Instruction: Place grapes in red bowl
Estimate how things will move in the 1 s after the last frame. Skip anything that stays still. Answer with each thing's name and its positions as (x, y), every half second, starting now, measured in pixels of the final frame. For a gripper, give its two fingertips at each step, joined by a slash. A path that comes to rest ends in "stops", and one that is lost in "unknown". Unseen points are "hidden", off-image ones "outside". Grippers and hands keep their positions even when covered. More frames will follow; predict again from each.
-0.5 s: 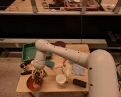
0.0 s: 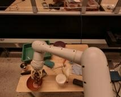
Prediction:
dark grape bunch: (36, 77) (34, 78) (34, 83)
robot's right gripper: (39, 79)/(30, 79) (39, 78)/(25, 78) (39, 78)/(25, 78)

